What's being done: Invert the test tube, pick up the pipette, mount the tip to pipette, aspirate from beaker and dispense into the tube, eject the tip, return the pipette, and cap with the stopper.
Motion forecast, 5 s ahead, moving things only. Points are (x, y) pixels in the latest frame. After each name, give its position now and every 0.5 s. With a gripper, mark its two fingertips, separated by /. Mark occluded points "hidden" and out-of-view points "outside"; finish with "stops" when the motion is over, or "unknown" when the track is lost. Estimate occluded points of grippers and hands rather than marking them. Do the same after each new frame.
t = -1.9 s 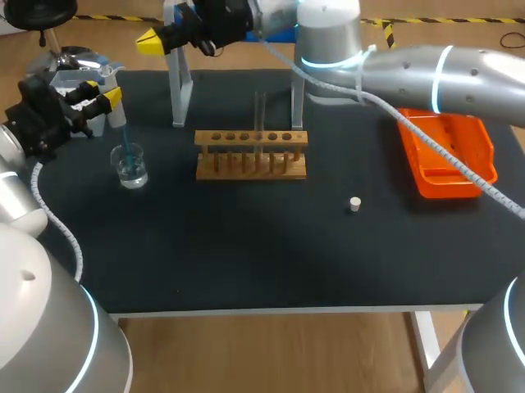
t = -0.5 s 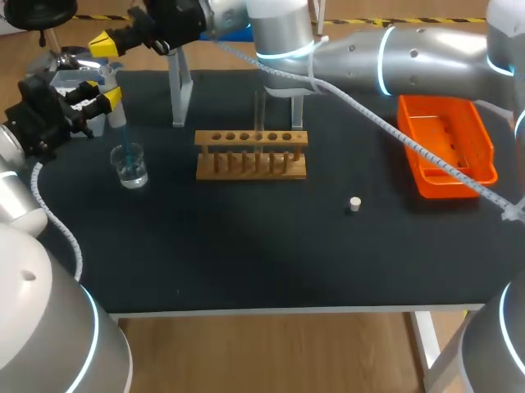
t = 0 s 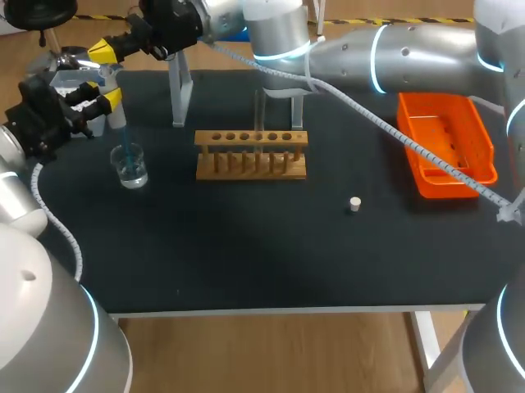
robot's right gripper: (88, 59)/(88, 59) (90, 66)/(90, 66) (92, 72)/(92, 72) (100, 56)/(89, 46) (172, 54)/(149, 30) (243, 82)/(226, 56) (283, 103)/(273, 77) (289, 112)/(290, 85) (285, 118)/(285, 91) (267, 124)/(264, 97) (259, 128)/(253, 101)

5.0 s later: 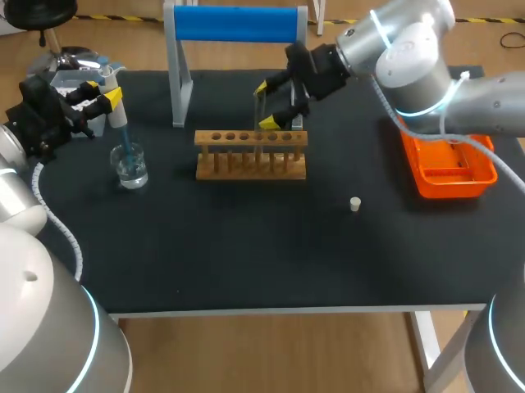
white pipette with blue tip: (116, 106) (116, 106) (116, 106) (116, 106) (116, 106) (111, 99) (112, 87) (142, 57) (194, 30) (224, 16) (240, 12)
robot's left gripper: (111, 83)/(119, 89) (111, 83)/(119, 89) (111, 83)/(119, 89) (111, 83)/(119, 89) (111, 83)/(119, 89) (106, 77)/(115, 83) (109, 64)/(118, 71) (136, 32)/(145, 40) outside outside outside
robot's right gripper: (259, 127)/(254, 100) (257, 132)/(253, 104) (255, 135)/(252, 107) stops

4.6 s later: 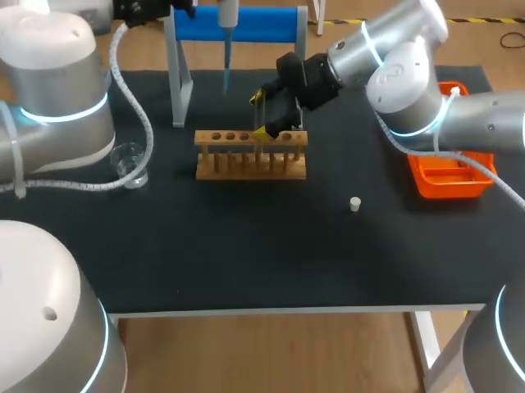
white pipette with blue tip: (228, 15) (242, 12) (256, 9) (259, 9) (260, 11) (261, 13) (259, 15) (258, 17) (262, 18) (258, 22) (255, 23)

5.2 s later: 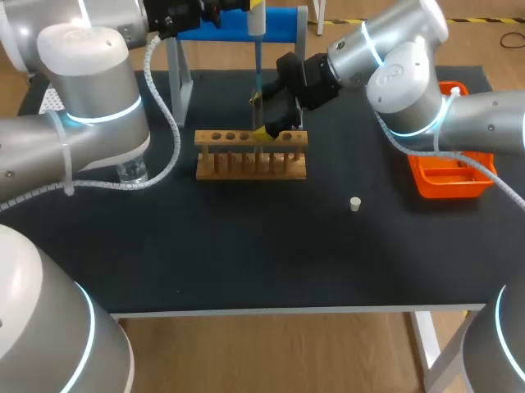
white pipette with blue tip: (257, 22) (256, 25) (256, 29) (256, 34) (256, 37) (256, 40) stops
robot's left gripper: outside outside outside outside/(265, 5) (259, 1)/(265, 8) (260, 6)/(265, 13) stops
robot's right gripper: (252, 135)/(250, 107) (252, 135)/(250, 107) (252, 135)/(250, 107) (252, 135)/(250, 107) (252, 135)/(250, 107) (252, 135)/(250, 107) (252, 135)/(250, 107) (252, 135)/(250, 107) (252, 135)/(250, 107) (267, 129)/(263, 97) (297, 106)/(296, 69)

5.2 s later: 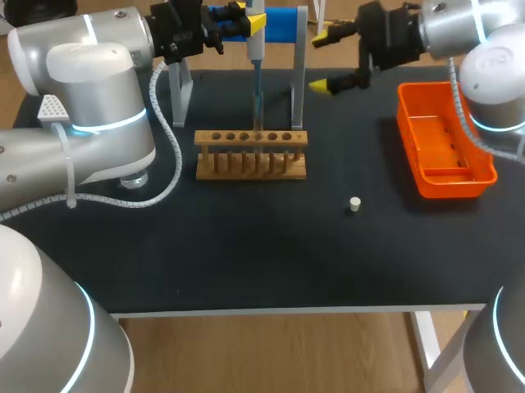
robot's right gripper: (308, 88)/(308, 50) (306, 29)/outside outside outside outside outside outside outside outside outside outside

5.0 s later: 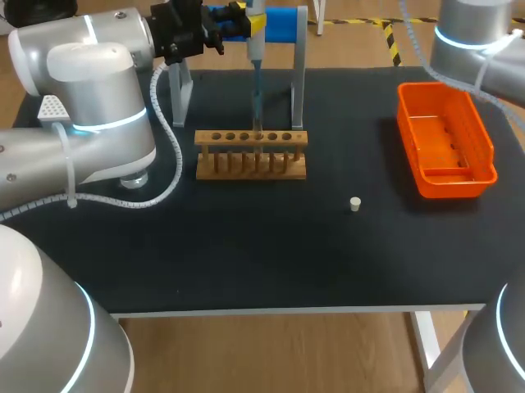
robot's right gripper: outside (304, 66)/(295, 36) (300, 109)/(292, 80) (283, 121)/(276, 94) (268, 124)/(265, 96) (253, 124)/(251, 97) (247, 127)/(246, 100) (244, 133)/(243, 106) stops

